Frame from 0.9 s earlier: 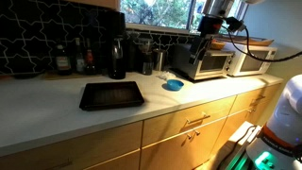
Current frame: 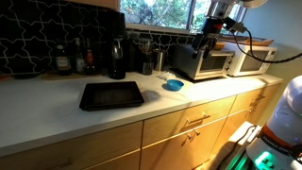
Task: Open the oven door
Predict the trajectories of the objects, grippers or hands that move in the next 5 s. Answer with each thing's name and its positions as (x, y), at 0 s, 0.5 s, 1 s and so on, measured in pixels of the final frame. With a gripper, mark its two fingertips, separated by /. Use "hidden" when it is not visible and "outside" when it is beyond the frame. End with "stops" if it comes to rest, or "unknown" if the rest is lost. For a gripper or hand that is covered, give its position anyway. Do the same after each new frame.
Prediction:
gripper: (204, 58)/(194, 59) (219, 67)/(208, 64) (222, 73)/(211, 67) (222, 73)/(211, 66) (229, 69)/(218, 61) (232, 63)/(222, 54) (225, 62)/(218, 52) (223, 65)/(216, 56) (229, 69)/(221, 60) (231, 70)/(223, 62) (233, 76)/(227, 66)

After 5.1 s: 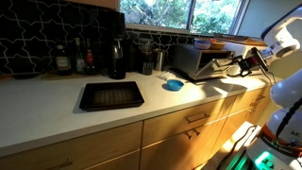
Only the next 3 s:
toaster oven door: (217, 68) (217, 71) (218, 74) (219, 77) (218, 80) stops
gripper: (233, 77)/(227, 66) (237, 81)/(232, 70) (240, 79)/(236, 67) (244, 74)/(240, 62) (245, 71)/(240, 60) (244, 60)/(236, 52) (246, 51)/(236, 46)

